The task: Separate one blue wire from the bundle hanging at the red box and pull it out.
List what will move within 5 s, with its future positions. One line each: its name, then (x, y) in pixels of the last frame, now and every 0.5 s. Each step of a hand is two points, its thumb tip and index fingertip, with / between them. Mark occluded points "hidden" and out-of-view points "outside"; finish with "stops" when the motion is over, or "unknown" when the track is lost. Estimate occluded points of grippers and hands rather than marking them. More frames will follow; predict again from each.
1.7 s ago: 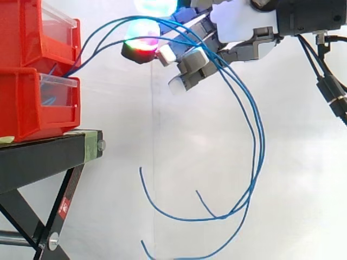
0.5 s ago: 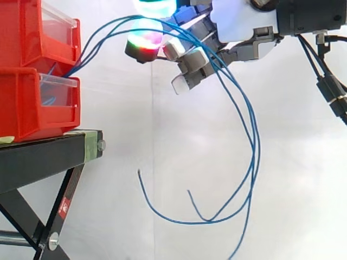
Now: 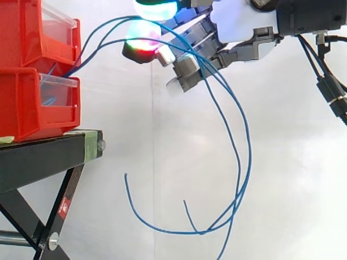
blue wire: (217, 104) (234, 98) (236, 94) (211, 99) (212, 97) (216, 93) (217, 91) (221, 90) (221, 90) (216, 92) (206, 96)
blue wire: (243, 116) (190, 138) (147, 156) (146, 157) (143, 156) stops
blue wire: (235, 99) (261, 95) (275, 89) (265, 76) (263, 78) (258, 87) (260, 84) (261, 82) (262, 82) (248, 88) (239, 92)
five-fingered robot hand: (151, 13)/(143, 29) (150, 12)/(144, 29) (150, 12)/(145, 28) (154, 17)/(144, 28) (156, 20)/(144, 28) (153, 9)/(144, 26) (152, 0)/(145, 25) (150, 4)/(146, 25) (149, 7)/(147, 25) (150, 8)/(147, 26) (151, 11)/(145, 26)

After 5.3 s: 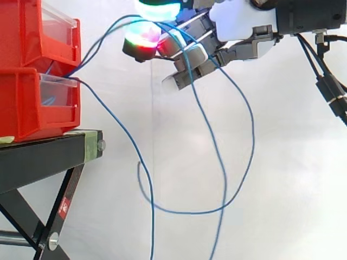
blue wire: (197, 99) (200, 95) (203, 91) (202, 87) (201, 82) (176, 83) (151, 84) (138, 80) (142, 87) (160, 102) (177, 116)
blue wire: (241, 92) (175, 132) (123, 164) (130, 164) (137, 164) (132, 164) (128, 164) stops
five-fingered robot hand: (152, 14)/(144, 27) (153, 13)/(144, 26) (154, 12)/(143, 26) (152, 10)/(142, 23) (150, 7)/(142, 21) (147, 4)/(139, 12) (145, 1)/(136, 3) (144, 0)/(135, 0) (152, 8)/(142, 17) (164, 31)/(154, 46) (178, 61)/(167, 75)

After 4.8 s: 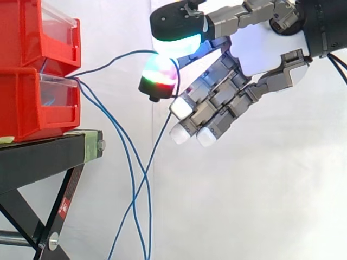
blue wire: (171, 113) (187, 122) (203, 131) (213, 135) (215, 133) (217, 130) stops
blue wire: (140, 161) (136, 162) (132, 163) (129, 164) (126, 164) (124, 165) stops
blue wire: (131, 164) (121, 164) (111, 164) (105, 164) (102, 164) (100, 164) (98, 164) stops
five-fingered robot hand: (171, 49)/(160, 63) (188, 79)/(177, 93) (204, 110)/(194, 123) (216, 128)/(207, 140) (222, 127)/(212, 139) (228, 127)/(217, 138) stops

